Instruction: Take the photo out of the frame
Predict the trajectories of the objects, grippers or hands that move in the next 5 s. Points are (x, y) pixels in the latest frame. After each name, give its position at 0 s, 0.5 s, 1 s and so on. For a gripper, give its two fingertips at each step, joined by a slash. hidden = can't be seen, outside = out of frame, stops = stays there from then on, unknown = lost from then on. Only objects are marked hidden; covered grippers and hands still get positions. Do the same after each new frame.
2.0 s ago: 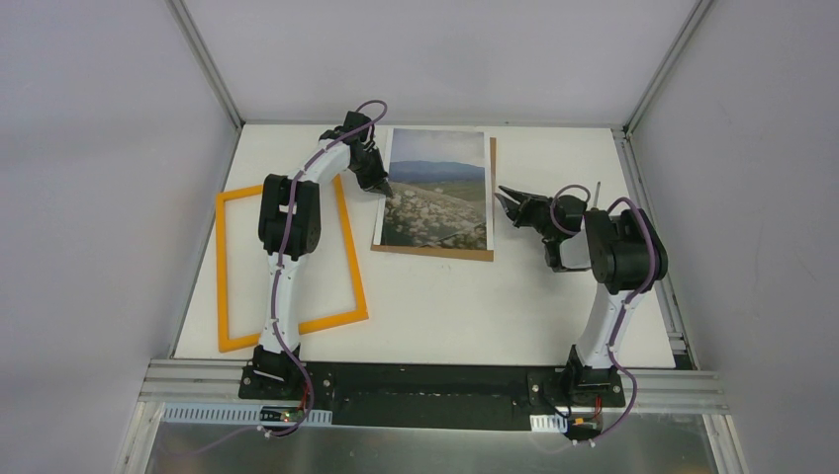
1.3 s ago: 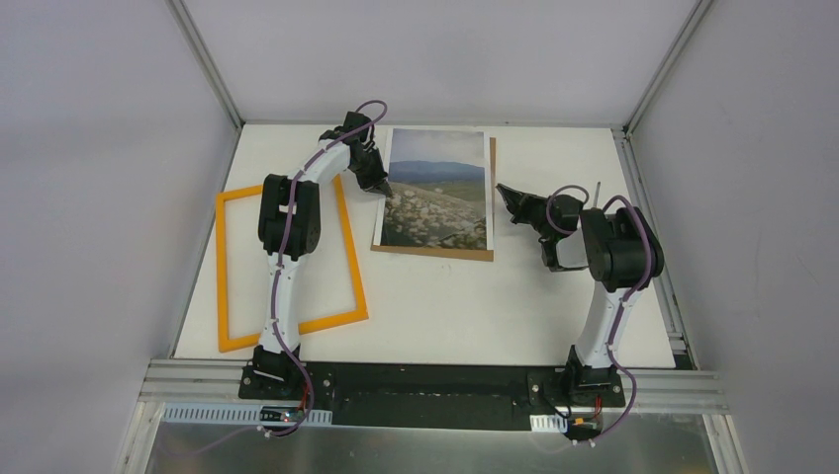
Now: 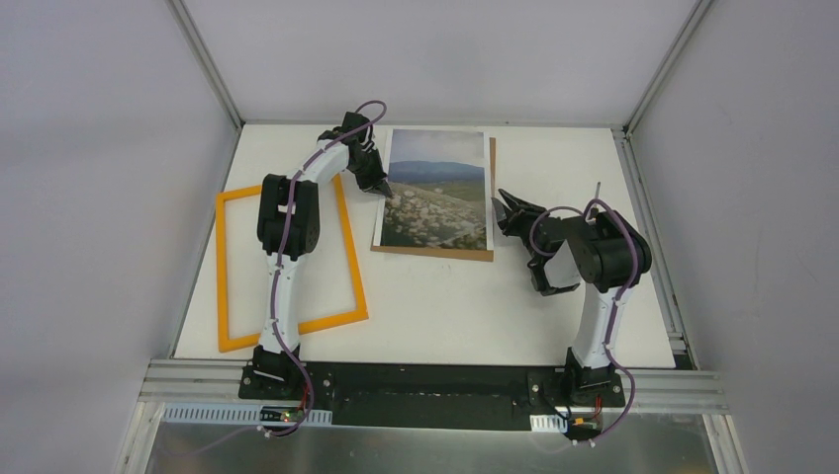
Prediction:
robot's right gripper: (500, 189)/(494, 196) (500, 179)/(497, 183) (497, 194)/(494, 198) (490, 228)/(487, 233) (497, 232)/(500, 241) (488, 250)/(492, 257) (486, 245)/(488, 251) (489, 244)/(491, 249) (491, 242)/(493, 247) (492, 238)/(494, 243) (492, 237)/(493, 240)

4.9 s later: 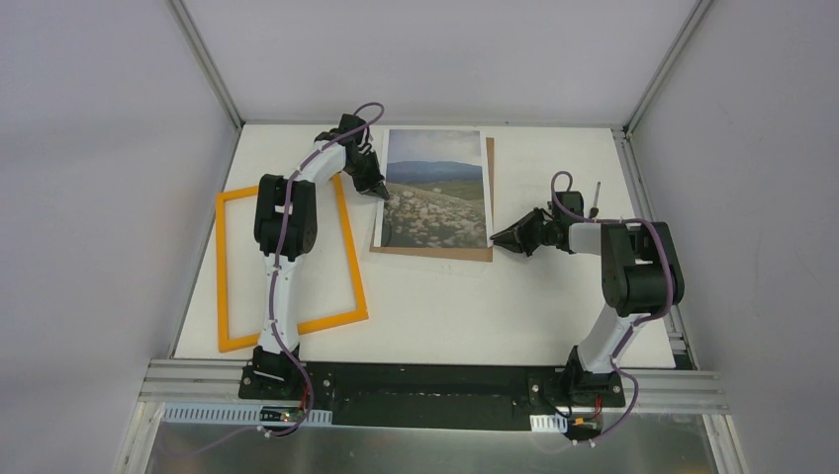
robot's right gripper: (492, 237)/(493, 240) (490, 238)/(491, 241) (490, 240)/(490, 240) (502, 232)/(502, 232) (484, 239)/(489, 247) (487, 244)/(489, 249) (486, 241)/(488, 245) (489, 234)/(490, 236) (487, 230)/(487, 230) (483, 212)/(483, 212) (487, 209)/(487, 209)

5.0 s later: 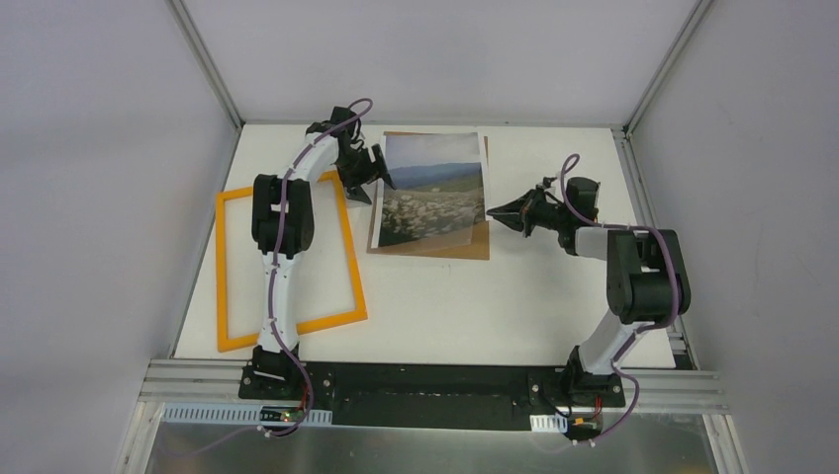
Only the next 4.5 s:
landscape photo: (431, 187) (463, 202) (512, 198) (530, 183) (492, 159) (447, 153) (441, 190) (428, 193) stops
robot's left gripper: (372, 200)/(395, 188) (373, 202)/(395, 189) (375, 202)/(396, 189) (377, 200)/(399, 185) (343, 152)/(366, 133) (324, 182)/(349, 162) (329, 222)/(355, 203) (328, 237)/(354, 217) (327, 237)/(353, 218) (300, 216)/(329, 198)
robot's right gripper: (488, 211)/(488, 211) (516, 239)/(516, 239) (542, 207)/(542, 207) (523, 137)/(523, 137) (469, 66)/(469, 66) (487, 153)/(487, 153) (488, 228)/(488, 228) (485, 235)/(485, 235) (498, 238)/(515, 249) (559, 249)/(594, 268)

